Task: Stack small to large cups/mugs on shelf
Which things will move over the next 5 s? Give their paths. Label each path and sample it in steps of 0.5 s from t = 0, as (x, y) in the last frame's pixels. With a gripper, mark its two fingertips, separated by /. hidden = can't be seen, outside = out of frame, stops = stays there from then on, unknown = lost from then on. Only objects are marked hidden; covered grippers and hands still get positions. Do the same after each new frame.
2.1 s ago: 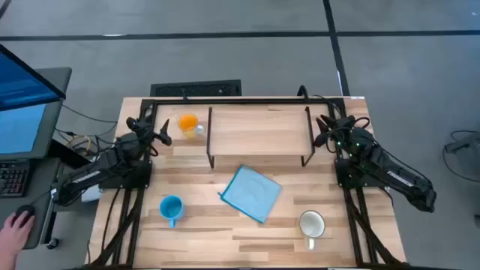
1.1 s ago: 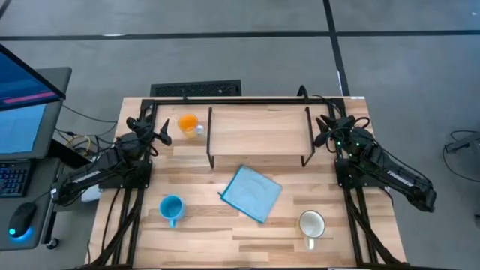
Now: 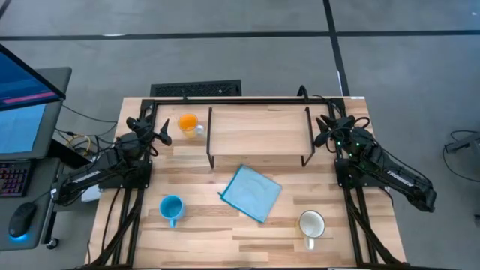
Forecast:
robot's left gripper: (156, 113)/(169, 119) (155, 111)/(168, 118) (153, 111)/(167, 118) (153, 111)/(166, 118) (152, 112)/(166, 117) (170, 115)/(180, 124) (183, 111)/(192, 123) (172, 102)/(181, 115) (177, 148)/(179, 159) (175, 171)/(175, 184) (179, 189)/(177, 204)

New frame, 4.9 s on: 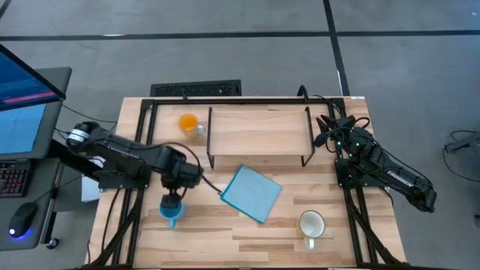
blue mug: (172, 209) (172, 209) (172, 209) (173, 208) (179, 202) (197, 180) (211, 134) (220, 120) (227, 123) (225, 125) (224, 126)
robot's left gripper: (177, 188)/(175, 202) (176, 192)/(177, 206) (172, 195)/(173, 204) (174, 196)/(174, 198) (178, 192)/(178, 193) (192, 171)/(192, 171) (204, 118)/(204, 118) (215, 108)/(215, 108) (223, 111)/(223, 111) (222, 118)/(222, 118) (220, 121)/(220, 121)

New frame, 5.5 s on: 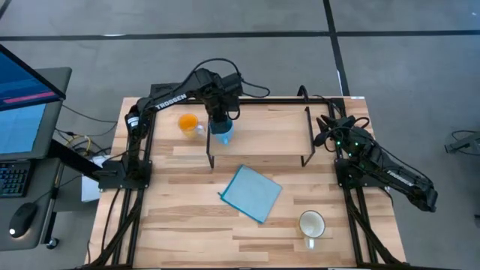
robot's left gripper: (221, 118)/(222, 122) (229, 116)/(230, 120) (229, 117)/(230, 121) (229, 115)/(229, 119) (231, 114)/(231, 118) (231, 114)/(232, 119) (229, 109)/(230, 122) (222, 99)/(225, 113) (208, 56)/(216, 71) (161, 54)/(174, 64) (158, 82)/(172, 90)

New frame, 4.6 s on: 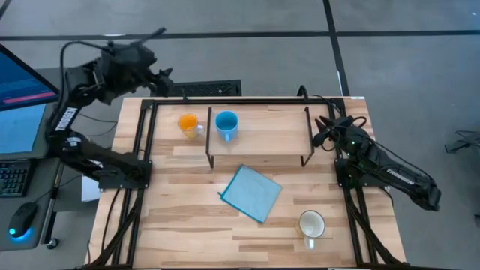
robot's left gripper: (157, 60)/(171, 69) (162, 85)/(175, 92) (162, 94)/(175, 100) (169, 100)/(180, 106) (171, 97)/(182, 103) (164, 95)/(177, 98) (168, 106)/(180, 108) (177, 118)/(189, 120) (174, 123)/(186, 125) (177, 122)/(186, 123) (179, 124)/(186, 125)
robot's right gripper: (315, 120)/(320, 117) (315, 121)/(320, 118) (326, 114)/(331, 110) stops

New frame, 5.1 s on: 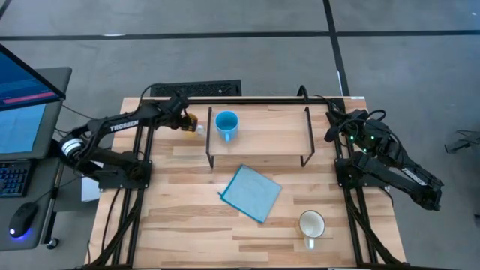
orange mug with white handle: (190, 125) (191, 125) (191, 125) (186, 102) (195, 71) (217, 86) (239, 100) (257, 113) (258, 118) (259, 123) (259, 124)
robot's left gripper: (181, 122)/(188, 124) (184, 122)/(188, 124) (187, 123)/(187, 123) (179, 97)/(179, 97) (186, 64)/(186, 64) (220, 64)/(220, 64) (242, 83)/(242, 83) (255, 103)/(255, 103) (255, 110)/(255, 110) (257, 115)/(257, 115) (256, 115)/(257, 116)

